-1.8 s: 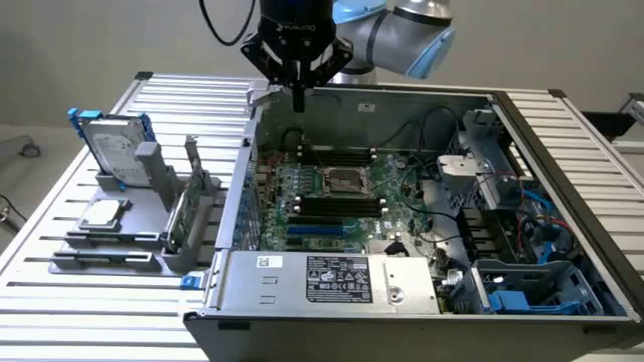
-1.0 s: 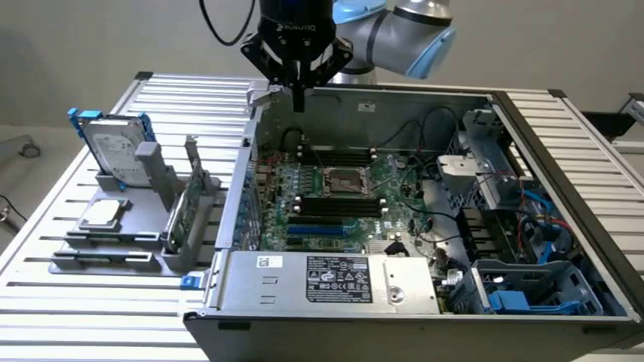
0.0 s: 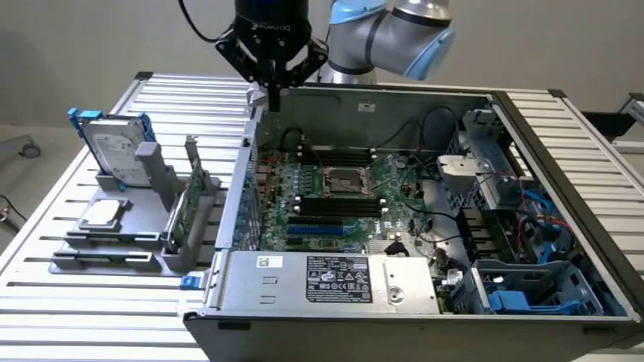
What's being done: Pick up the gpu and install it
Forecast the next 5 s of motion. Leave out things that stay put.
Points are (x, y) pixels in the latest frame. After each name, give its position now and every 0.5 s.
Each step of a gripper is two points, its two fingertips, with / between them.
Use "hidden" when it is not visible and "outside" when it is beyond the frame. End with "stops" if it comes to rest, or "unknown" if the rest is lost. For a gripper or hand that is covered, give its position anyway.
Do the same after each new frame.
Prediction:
gripper: (274, 107)/(274, 107) (258, 109)/(257, 109) (242, 113)/(241, 113) (226, 116)/(225, 116) (211, 119)/(210, 119) (196, 123)/(195, 123) (181, 127)/(181, 127) (166, 128)/(166, 128) (165, 128)/(164, 128) (164, 129)/(164, 129) (167, 133)/(167, 133)

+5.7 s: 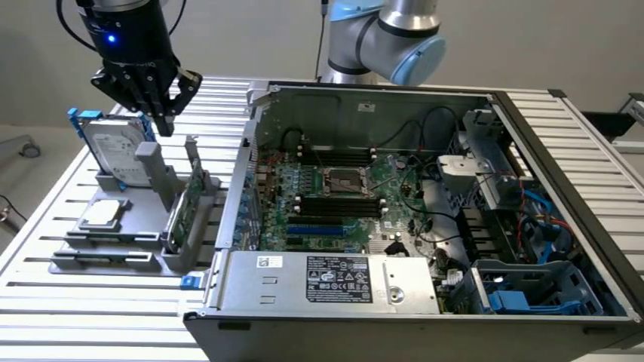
gripper: (167, 133)/(167, 133) (167, 133)/(167, 133) (168, 133)/(166, 133) (175, 134)/(159, 133) (178, 137)/(154, 136) (175, 151)/(151, 149) (175, 159)/(151, 158) (177, 164)/(153, 164) (179, 169)/(156, 168) (181, 174)/(158, 173) (182, 178)/(160, 178)

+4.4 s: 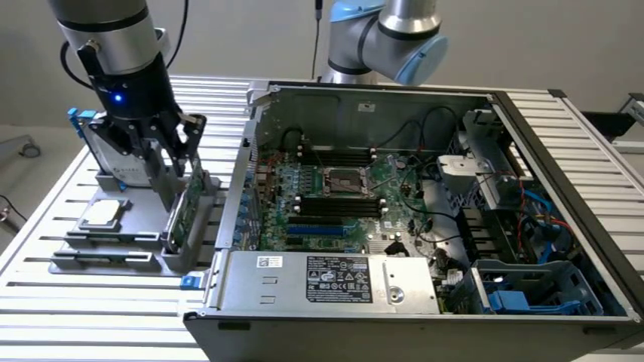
gripper: (181, 173)/(157, 172) (182, 177)/(159, 177) (183, 182)/(161, 182) (185, 187)/(163, 187) (187, 192)/(165, 192) (189, 196)/(168, 196) (191, 200)/(169, 200) stops

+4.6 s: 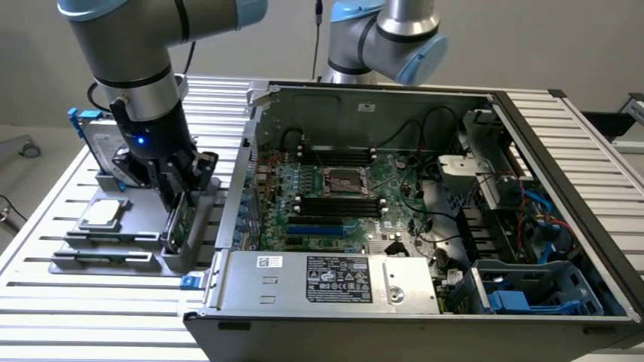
graphics card: (183, 209) (183, 209) (183, 209) (182, 209) (182, 209) (182, 209) (182, 208) (179, 202) (177, 195) (176, 185) (175, 174)
gripper: (192, 202)/(171, 201) (192, 202)/(171, 201) (191, 202)/(173, 201) (189, 202)/(175, 202) (187, 202)/(177, 202) (187, 202)/(177, 202) (187, 202)/(177, 202) (185, 196)/(174, 195) (181, 186)/(170, 185) (177, 175)/(165, 175) (173, 164)/(161, 163)

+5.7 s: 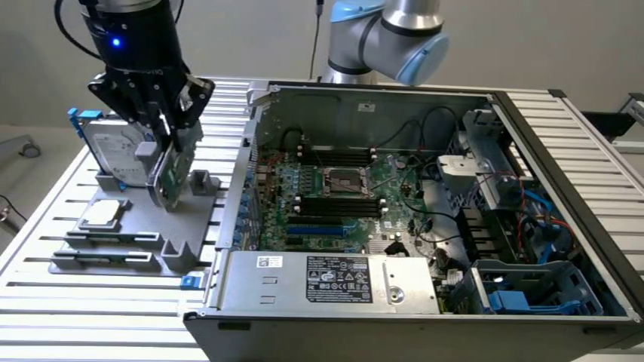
graphics card: (174, 160) (187, 149) (201, 139) (216, 130) (232, 123) (249, 123) (269, 128) (290, 134) (311, 141) (331, 148) (348, 153)
gripper: (180, 147)/(167, 146) (194, 134)/(181, 133) (208, 120)/(195, 119) (223, 105)/(209, 104) (242, 101)/(228, 100) (262, 101)/(248, 100) (281, 106)/(267, 105) (301, 113)/(287, 112) (319, 119)/(306, 118) (337, 126)/(324, 125) (354, 132)/(342, 131)

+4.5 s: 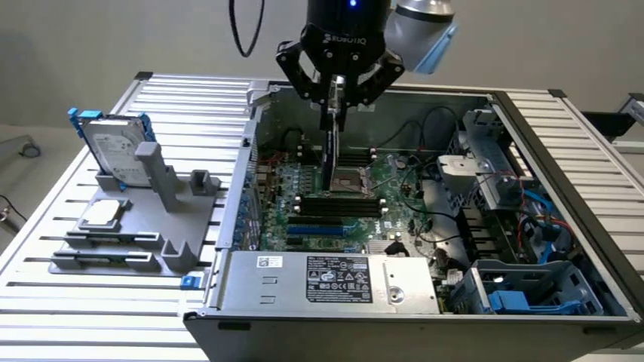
graphics card: (331, 148) (348, 153) (355, 155) stops
gripper: (337, 126)/(324, 125) (354, 132)/(342, 131) (360, 135)/(347, 134) (360, 135)/(347, 134) (360, 135)/(347, 134) (360, 135)/(347, 134) (360, 135)/(347, 134) stops

